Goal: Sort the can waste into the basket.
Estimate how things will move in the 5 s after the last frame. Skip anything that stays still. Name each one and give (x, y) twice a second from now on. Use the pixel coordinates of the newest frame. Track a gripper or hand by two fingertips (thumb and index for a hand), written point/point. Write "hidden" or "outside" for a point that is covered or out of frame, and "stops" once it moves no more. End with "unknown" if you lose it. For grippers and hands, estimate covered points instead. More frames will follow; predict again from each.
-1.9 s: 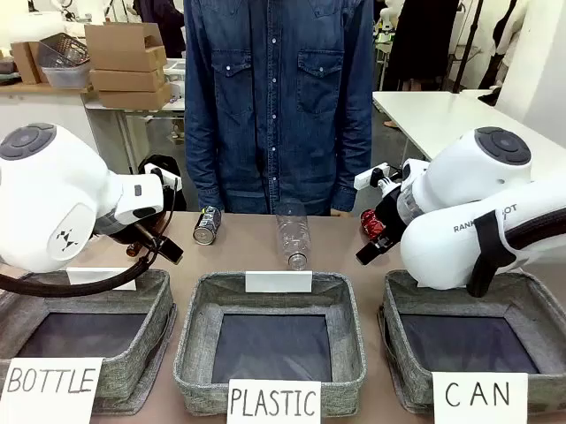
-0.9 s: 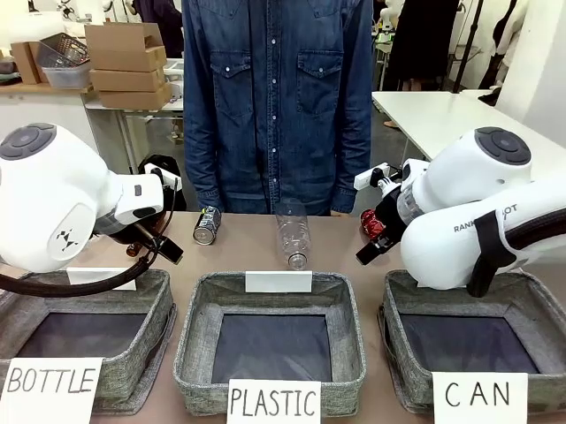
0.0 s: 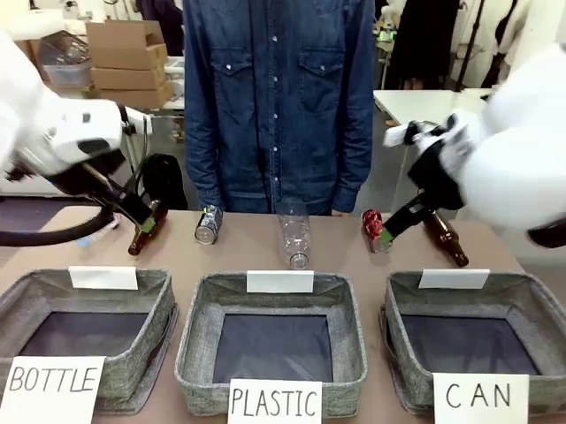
large clear plastic bottle: (294, 235) (294, 235) (294, 235) (294, 235) (294, 235) (294, 235) (277, 154) (274, 78) (248, 165) (261, 313) (269, 339)
hand on the right: (333, 217)/(338, 230) (330, 218)/(335, 230) (330, 217)/(334, 230) (306, 209)/(316, 222) (283, 200)/(298, 215) (264, 216)/(285, 230) (285, 129)/(275, 170) (302, 66)/(263, 102) (265, 143)/(265, 167) (241, 297)/(252, 314) (268, 229)/(271, 246)
robot's left gripper: (145, 227)/(112, 206) (104, 199)/(68, 170) (122, 224)/(116, 214) (4, 173)/(49, 217) outside/(33, 196) outside/(36, 200) (133, 171)/(134, 208) (129, 160)/(130, 198) (16, 137)/(35, 183) (60, 153)/(72, 196) (79, 155)/(86, 196)
robot's right gripper: (414, 216)/(384, 234) (463, 181)/(430, 203) (445, 196)/(424, 193) (494, 181)/(500, 127) (499, 181)/(501, 128) (501, 182)/(507, 126) stops

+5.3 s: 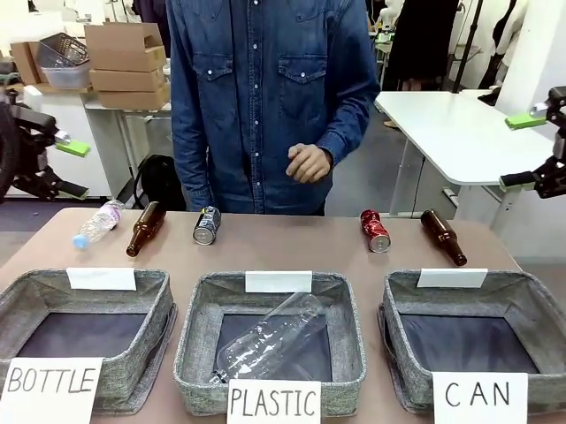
brown glass bottle: (443, 236) (443, 236) (443, 236) (443, 236) (443, 236) (417, 214) (307, 121) (286, 82) (267, 48) (255, 32) (131, 206)
black Pepsi can: (207, 225) (207, 225) (207, 225) (207, 225) (207, 225) (206, 225) (191, 223) (124, 214) (70, 204) (65, 196) hidden
hand on the left: outside outside outside outside outside outside outside outside (258, 39)/(279, 67) (239, 26)/(266, 34) (151, 200)/(126, 223)
hand on the right: (289, 155)/(287, 173) (300, 188)/(303, 202) (309, 214)/(315, 225) (339, 220)/(350, 228) (389, 230)/(407, 233) (405, 213)/(421, 220) (310, 110)/(295, 140) (292, 79)/(274, 104) (284, 77)/(267, 96) (315, 191)/(317, 203) (326, 215)/(332, 226)
robot's left gripper: (88, 154)/(88, 192) (164, 188)/(142, 211) (208, 215)/(178, 223) (216, 213)/(184, 218) (217, 228)/(202, 230) (210, 233)/(209, 233) (213, 231)/(198, 232) (145, 218)/(128, 223) (75, 214)/(65, 222) (86, 213)/(73, 221) outside

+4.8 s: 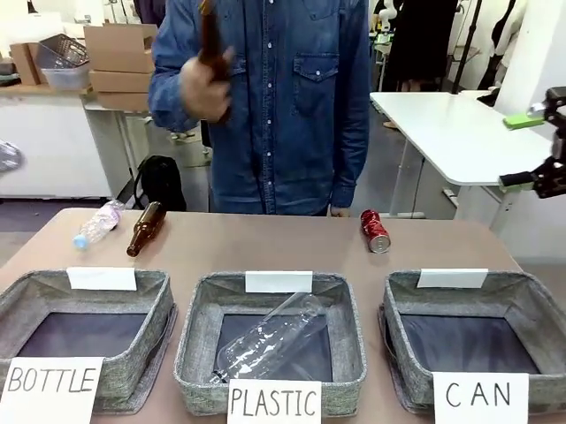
brown glass bottle: (213, 64) (82, 298) (70, 329) (70, 329) (70, 329) (70, 329) (70, 329) (70, 329) (70, 329) (70, 329) hidden
brown glass bottle: (147, 227) (147, 227) (147, 227) (147, 227) (147, 227) (147, 227) (147, 227) hidden (239, 136) (245, 36) (229, 37)
black Pepsi can: (2, 162) hidden hidden hidden (96, 161) (273, 232) (324, 232) (470, 274) (454, 304) (470, 313) (450, 333)
hand on the left: (231, 53)/(226, 87) (105, 291)/(58, 312) (129, 288)/(82, 309) (213, 214)/(206, 226) (203, 213)/(196, 225) outside outside outside (240, 123)/(229, 138) (227, 45)/(242, 36) (210, 50)/(223, 40)
hand on the right: (333, 216)/(337, 227) (323, 214)/(329, 222) (319, 213)/(326, 220) (310, 215)/(316, 225) (308, 213)/(314, 224) (314, 216)/(319, 227) outside outside outside outside outside
robot's left gripper: outside outside outside outside (97, 184)/(101, 184) (277, 260)/(267, 247) (307, 259)/(297, 241) (498, 318)/(482, 287) (437, 328)/(431, 301) (465, 337)/(448, 282) (501, 340)/(476, 283)
robot's right gripper: (501, 181)/(506, 125) (501, 181)/(506, 125) (501, 181)/(506, 125) (504, 179)/(509, 123) outside outside outside stops

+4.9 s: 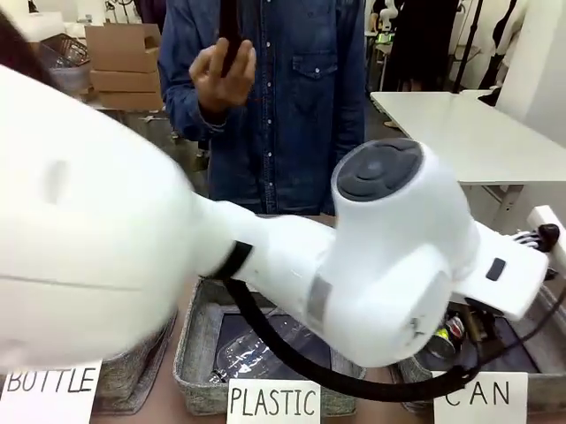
brown glass bottle: (229, 37) hidden (115, 327) stops
small water bottle with blue cap: hidden hidden hidden (99, 223) (99, 223) (99, 223) (99, 223) (104, 222) (132, 217) (194, 129) (245, 38)
hand on the left: (210, 50)/(223, 40) outside (134, 314)/(126, 337) outside outside (211, 212)/(205, 225) (207, 205)/(201, 218) (166, 188)/(160, 199) (162, 203)/(139, 212) (192, 127)/(185, 139) (224, 38)/(240, 52)
hand on the right: outside outside outside outside (307, 215)/(313, 226) (308, 215)/(313, 226) (315, 215)/(321, 226) (323, 215)/(329, 228) stops
robot's left gripper: (494, 338)/(471, 284) (502, 320)/(477, 269) (488, 296)/(462, 252) (485, 297)/(459, 253) (433, 269)/(407, 241) (315, 159)/(297, 168) (237, 118)/(221, 137) (245, 121)/(236, 151) (129, 88)/(151, 145) (29, 84)/(54, 147) (36, 88)/(58, 151)
robot's right gripper: outside outside outside outside outside outside outside outside outside (529, 188)/(559, 91) (521, 211)/(542, 116)

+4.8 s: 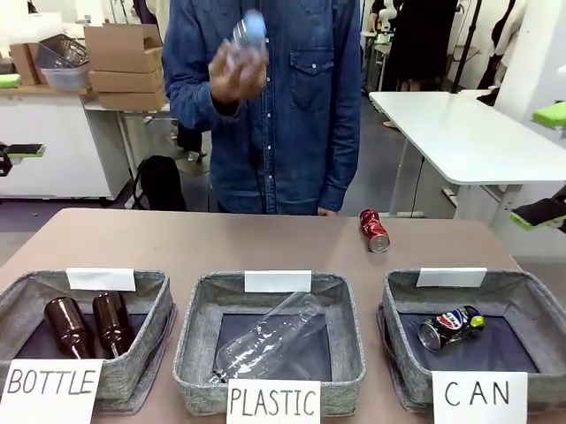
large clear plastic bottle: (270, 338) (270, 338) (270, 338) (276, 339) (283, 341) stops
small water bottle with blue cap: (246, 44) (243, 29) (218, 219) (215, 309) (222, 339) (223, 345) stops
hand on the left: (225, 44)/(240, 61) (223, 28)/(241, 38) (224, 194)/(211, 225) (235, 223)/(218, 250) (247, 187)/(239, 200) (225, 198)/(218, 210) (209, 212)/(203, 225) (217, 213)/(210, 225) (224, 213)/(216, 226) stops
robot's left gripper: (19, 84)/(45, 147) (37, 87)/(61, 149) stops
robot's right gripper: (523, 217)/(543, 122) (519, 208)/(540, 113) (520, 207)/(540, 112) (510, 215)/(517, 128) (456, 205)/(412, 183) (467, 207)/(422, 192) (419, 205)/(383, 198) (397, 217)/(364, 216) (391, 233)/(359, 233) (381, 236)/(376, 237) (388, 238)/(378, 239)

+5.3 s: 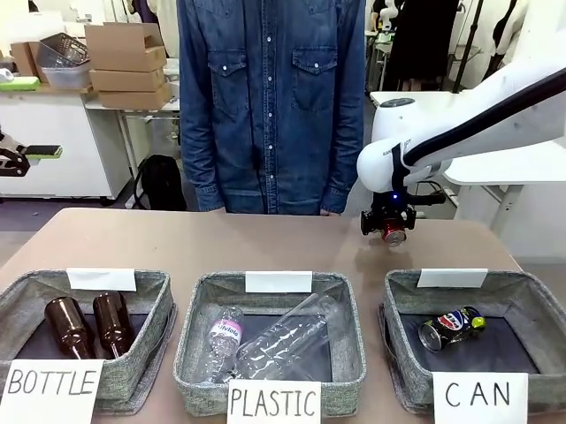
crumpled red can: (391, 226) (396, 219) (460, 208) (501, 241) (516, 266) (514, 276) (469, 361) stops
robot's right gripper: (386, 240)/(386, 240) (391, 233)/(391, 233) (447, 232)/(447, 232) (492, 272)/(492, 272) (505, 297)/(505, 297) (503, 280)/(512, 305) (502, 277)/(511, 305) (498, 276)/(507, 303) (447, 220)/(461, 202) (393, 156)/(414, 102) (392, 159)/(412, 103)

